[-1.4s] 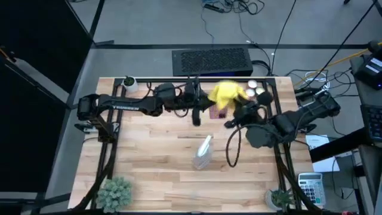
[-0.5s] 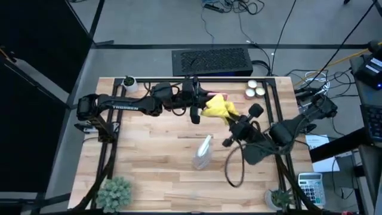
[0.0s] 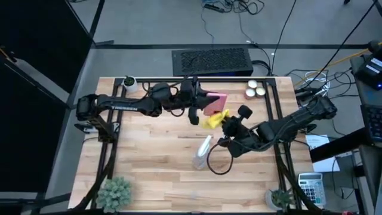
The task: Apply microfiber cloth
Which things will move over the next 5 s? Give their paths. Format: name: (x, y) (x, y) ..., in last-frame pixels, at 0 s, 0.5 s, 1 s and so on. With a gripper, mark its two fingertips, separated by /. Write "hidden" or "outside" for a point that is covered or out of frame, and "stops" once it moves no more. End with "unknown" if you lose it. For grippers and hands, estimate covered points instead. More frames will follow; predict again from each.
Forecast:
yellow microfiber cloth: (217, 119) (221, 122) (225, 125) (230, 128) (234, 136) (233, 140) (233, 140) (232, 140) (232, 141) (232, 143) (233, 144)
smartphone in pink case: (215, 104) (206, 101) (196, 98) (187, 95) hidden hidden hidden hidden (155, 142) stops
left gripper: (220, 97)/(218, 94) (211, 96)/(210, 93) (203, 95)/(202, 92) (195, 94)/(193, 91) (168, 119)/(168, 115) (161, 136)/(161, 132) (158, 143)/(158, 137) (157, 145)/(157, 136) stops
right gripper: (221, 122)/(224, 119) (226, 125)/(228, 122) (231, 128)/(233, 125) (235, 131)/(237, 128) (239, 140)/(241, 137) (238, 143)/(240, 140) (237, 143)/(239, 141) (237, 144)/(239, 141) (236, 144)/(238, 141) (236, 146)/(239, 141) (235, 149)/(241, 139)

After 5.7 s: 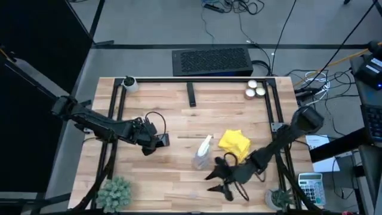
yellow microfiber cloth: (235, 145) (235, 145) (235, 145) (235, 145) (229, 150) (201, 152) (200, 155) (210, 166) (187, 164) (178, 146) (199, 145)
clear spray bottle: (202, 154) (201, 128) (202, 114) (203, 106) stops
left gripper: (157, 146)/(159, 135) (157, 146)/(159, 135) (152, 147)/(153, 139) (148, 147)/(149, 143) (152, 146)/(153, 143) (154, 146)/(155, 143) (155, 146)/(155, 143) (156, 146)/(156, 143) (158, 146)/(158, 143) (156, 146)/(156, 143) (154, 146)/(154, 143)
right gripper: (207, 190)/(204, 179) (197, 152)/(201, 142) (205, 146)/(209, 137) (219, 149)/(221, 141) (228, 152)/(229, 148) (200, 153)/(201, 150) (200, 156)/(200, 153) (211, 166)/(210, 163) (186, 164)/(186, 161) (178, 147)/(178, 144) (200, 146)/(200, 143)

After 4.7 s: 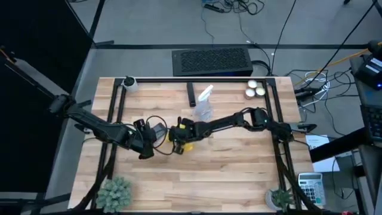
yellow microfiber cloth: (180, 137) (211, 150) (235, 167) (193, 171) (205, 165) (209, 166) (209, 166) (209, 166) (209, 166) (206, 165) (198, 161)
smartphone in pink case: (154, 134) (154, 134) (154, 134) (155, 134) (155, 134) (162, 137) (175, 144) (180, 149) (180, 147) stops
left gripper: (155, 146)/(155, 143) (153, 146)/(153, 143) (153, 146)/(153, 143) (152, 146)/(153, 143) (153, 142)/(148, 131) (163, 143)/(158, 132) (169, 148)/(166, 137) (164, 148)/(164, 141) (167, 150)/(167, 146) (174, 153)/(174, 148) (177, 152)/(177, 146)
right gripper: (180, 139)/(180, 136) (214, 151)/(213, 148) (236, 167)/(235, 164) (195, 170)/(194, 167) (207, 165)/(206, 162) (210, 167)/(207, 163) (209, 167)/(202, 162) (201, 163)/(195, 156) (190, 157)/(188, 147) (185, 152)/(185, 144) (185, 153)/(185, 147)

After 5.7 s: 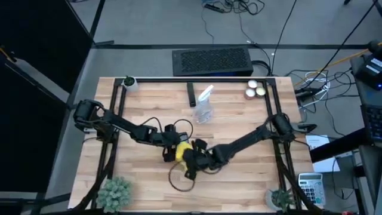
yellow microfiber cloth: (187, 156) (192, 154) (196, 155) (186, 150) (188, 153) (191, 159) (196, 170) (195, 159) (207, 171) (217, 148) (214, 143)
left gripper: (181, 150)/(182, 143) (181, 151)/(182, 144) (182, 151)/(182, 144) (181, 151)/(182, 144) (181, 151)/(182, 144) (182, 152)/(182, 144) (182, 151)/(182, 144) (182, 152)/(182, 145) (180, 151)/(180, 143) (169, 148)/(170, 138) (171, 153)/(172, 145)
right gripper: (184, 155)/(185, 152) (188, 153)/(189, 150) (192, 155)/(193, 152) (183, 150)/(184, 147) (183, 150)/(184, 147) (185, 153)/(186, 150) (191, 161)/(193, 158) (187, 154)/(188, 151) (200, 164)/(201, 161) (211, 145)/(212, 142) (192, 158)/(192, 146)

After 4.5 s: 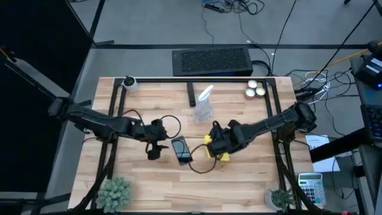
left gripper: (169, 148)/(170, 138) (171, 153)/(172, 145) (175, 153)/(176, 145) (167, 147)/(167, 144) (162, 132)/(162, 130) (160, 124)/(160, 123) (160, 123)/(160, 122) (156, 122)/(156, 121) (152, 121)/(152, 120) (151, 125)/(151, 124) (151, 125)/(151, 123)
right gripper: (211, 145)/(212, 142) (192, 158)/(192, 146) (186, 157)/(188, 149) (194, 150)/(195, 146) (206, 135)/(206, 133) (219, 127)/(219, 125) (231, 125)/(231, 123) (235, 124)/(235, 123) stops

